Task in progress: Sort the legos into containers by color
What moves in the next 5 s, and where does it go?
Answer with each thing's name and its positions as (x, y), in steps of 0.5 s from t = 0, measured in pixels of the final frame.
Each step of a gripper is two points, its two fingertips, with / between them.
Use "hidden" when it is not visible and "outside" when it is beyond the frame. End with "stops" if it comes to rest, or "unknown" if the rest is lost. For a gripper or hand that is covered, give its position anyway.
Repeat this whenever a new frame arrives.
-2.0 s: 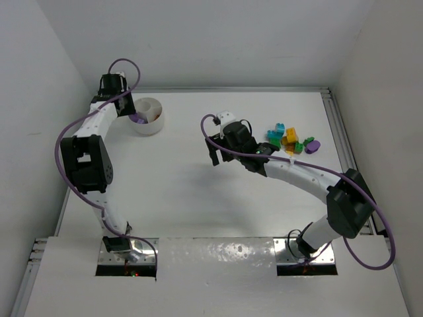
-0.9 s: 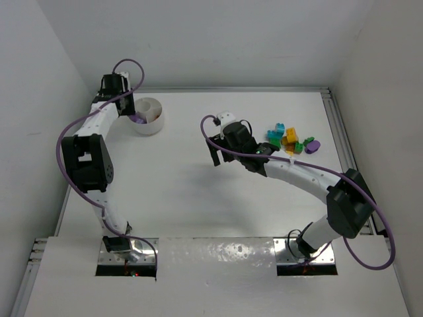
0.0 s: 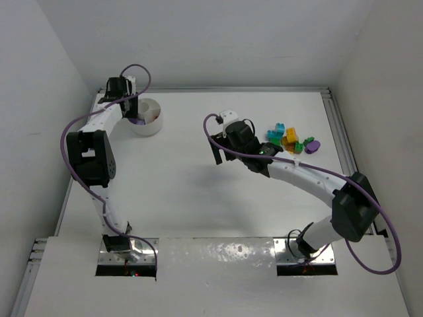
robot's left gripper: (126, 114)/(134, 115) (123, 110)/(137, 111) (122, 97)/(136, 98) (123, 97)/(138, 97) (123, 99)/(138, 100) stops
robot's right gripper: (215, 152)/(234, 143) (217, 153)/(236, 144) (276, 145)/(295, 152) (314, 142)/(327, 159) (312, 145)/(321, 158) (308, 145)/(318, 157) (307, 145)/(317, 156) (308, 145)/(318, 155) (307, 148)/(319, 158) (305, 144)/(321, 153) (304, 139)/(324, 140)

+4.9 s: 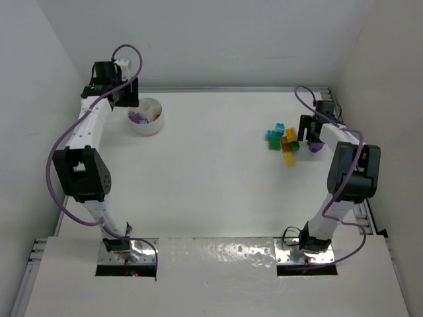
rounded purple lego: (316, 146) (316, 145) (316, 145) (316, 147) (315, 148) (297, 144) (257, 135) (217, 125) hidden hidden hidden
robot's left gripper: (123, 101)/(138, 102) (123, 101)/(138, 103) (122, 102)/(137, 104) (123, 103)/(138, 104) (123, 103)/(139, 105) (128, 103)/(142, 105) (145, 102)/(162, 107) (192, 114)/(206, 126) (195, 119)/(210, 128) (199, 118)/(212, 123) (207, 120)/(212, 121)
robot's right gripper: (303, 140)/(323, 142) (303, 135)/(321, 133) (303, 136)/(317, 133) (304, 141)/(317, 138) (309, 141)/(316, 139) (309, 137)/(317, 137) (296, 125)/(303, 128) (218, 111)/(226, 113) (209, 108)/(216, 110) stops

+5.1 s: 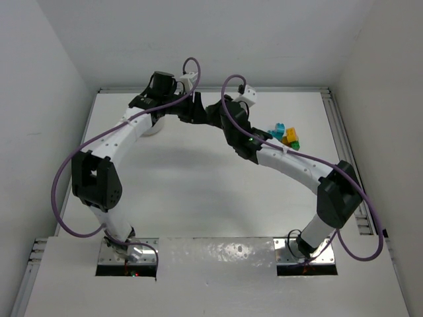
rounded purple lego: hidden (198, 123) (154, 117) (142, 114) (142, 117) (141, 117) (141, 116) (141, 116) hidden hidden hidden
small flat green lego: hidden hidden hidden hidden hidden hidden hidden hidden (207, 133) (206, 136) (218, 132)
robot's left gripper: (207, 120)/(212, 121) (196, 127)/(201, 130) (136, 113)/(143, 114) (136, 112)/(143, 114) (138, 117)/(145, 119) (137, 117)/(145, 119) (132, 115)/(147, 118) (134, 99)/(146, 102) (172, 113)/(178, 130) (186, 120)/(191, 139) (168, 110)/(173, 113)
robot's right gripper: (210, 107)/(217, 111) (225, 108)/(232, 111) (238, 113)/(245, 116) (238, 116)/(245, 118) (238, 117)/(245, 119) (239, 116)/(247, 118) (238, 117)/(245, 119) (226, 123)/(233, 123) (206, 128)/(213, 128) (206, 133)/(212, 133) (219, 128)/(226, 128)

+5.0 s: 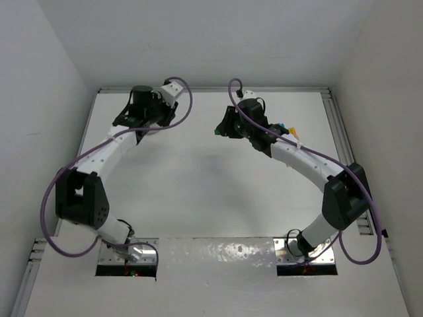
small flat green lego: (218, 132) (214, 130) (206, 124) (198, 126) (195, 126) (194, 128) (182, 113) (166, 87) hidden hidden hidden
robot's left gripper: (170, 111)/(175, 115) (150, 107)/(155, 108) (180, 112)/(186, 130) (196, 121)/(198, 136) (196, 121)/(198, 127) (194, 122)/(196, 128) (183, 125)/(187, 129) (155, 97)/(161, 96) (150, 89)/(155, 88) (151, 95)/(156, 94) (150, 97)/(155, 96)
robot's right gripper: (219, 128)/(225, 129) (219, 129)/(226, 129) (205, 122)/(211, 122) (196, 122)/(202, 123) (195, 122)/(201, 122) (197, 120)/(207, 122) (213, 111)/(227, 113) (222, 121)/(236, 124) (224, 124)/(239, 126) (226, 126)/(241, 128) (227, 126)/(243, 128)

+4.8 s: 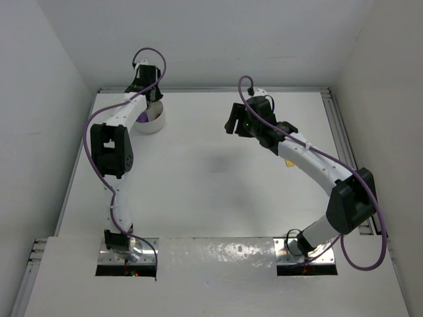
long yellow lego plate: (289, 158) (289, 158) (289, 158) (289, 158) (289, 158) (288, 157) (286, 158) (275, 157) (245, 147) (222, 135) (214, 129)
brown lego plate: hidden hidden hidden (288, 148) (288, 148) (288, 147) (286, 148) (274, 147) (247, 137) (226, 125) (220, 121)
robot's left gripper: (151, 97)/(155, 96) (148, 98)/(156, 95) (151, 94)/(159, 92) (174, 84)/(182, 87) (171, 104)/(179, 107) (170, 103)/(178, 106) (169, 98)/(177, 102) (176, 110)/(186, 116) (186, 126)/(198, 133) (205, 135)/(217, 141) (214, 140)/(216, 141)
robot's right gripper: (227, 126)/(242, 128) (228, 126)/(243, 128) (233, 127)/(249, 129) (285, 134)/(295, 135) (291, 146)/(305, 145) (291, 148)/(303, 148) (289, 145)/(296, 145) (286, 151)/(293, 151) (250, 135)/(257, 136) (228, 124)/(235, 126) (224, 122)/(230, 125)

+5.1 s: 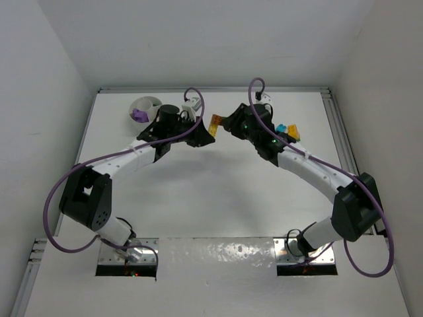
long yellow lego plate: (213, 127) (185, 109) (157, 93) (128, 82) (129, 80) (129, 87) (134, 94) (135, 100) (135, 106) stops
brown lego plate: (219, 120) (228, 123) (235, 127) (235, 130) (236, 132) (235, 132) (235, 131) (236, 131) (236, 132) (223, 135) (210, 139)
robot's left gripper: (213, 139)/(215, 140) (208, 140)/(210, 141) (150, 105)/(154, 105) (129, 97)/(132, 99) (130, 91)/(133, 92) (129, 97)/(131, 98) (132, 104)/(135, 105) (131, 101)/(135, 103) (130, 100)/(136, 102) (141, 79)/(153, 92) (193, 143)/(194, 163)
robot's right gripper: (223, 121)/(230, 124) (228, 124)/(235, 126) (240, 128)/(247, 128) (239, 130)/(246, 130) (240, 132)/(248, 132) (239, 131)/(247, 131) (240, 131)/(247, 131) (240, 131)/(248, 131) (241, 131)/(249, 131) (234, 134)/(241, 133) (215, 139)/(222, 139)

